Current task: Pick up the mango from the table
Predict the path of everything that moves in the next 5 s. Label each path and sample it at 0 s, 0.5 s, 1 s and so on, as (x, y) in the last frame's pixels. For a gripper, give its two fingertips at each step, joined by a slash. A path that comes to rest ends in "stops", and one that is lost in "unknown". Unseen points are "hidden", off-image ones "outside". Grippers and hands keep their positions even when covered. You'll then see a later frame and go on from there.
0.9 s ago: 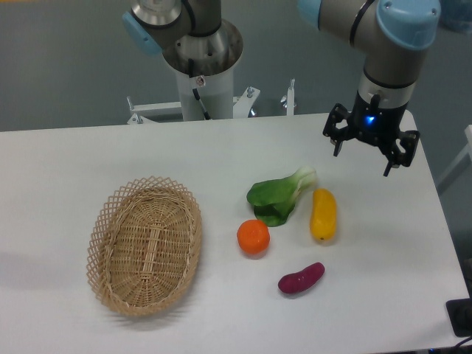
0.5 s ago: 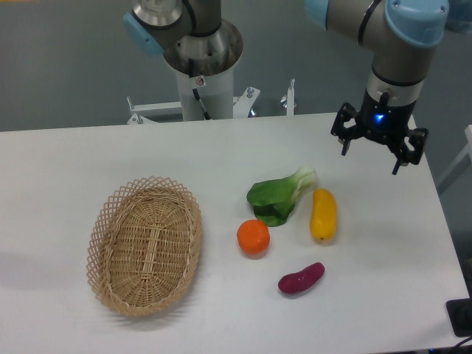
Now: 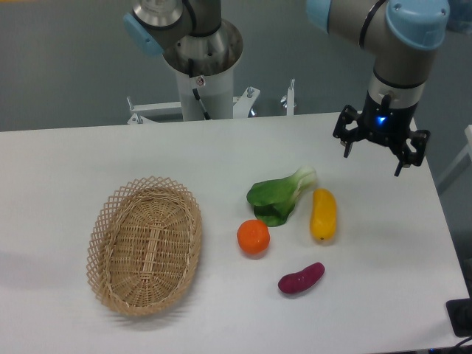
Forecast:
yellow mango: (323, 215) (323, 215) (323, 215) (323, 215) (323, 215) (323, 215) (325, 215) (312, 224) (296, 234) (274, 241) (264, 233)
gripper: (394, 172)/(349, 155) (390, 175)/(344, 160) (376, 206)/(332, 195) (368, 225)/(327, 215) (349, 227)/(310, 217) (347, 230)/(309, 220) (337, 229)/(313, 223) (343, 229)/(322, 225) (327, 240)/(304, 236) (281, 259)/(254, 254) (280, 246)/(250, 243)

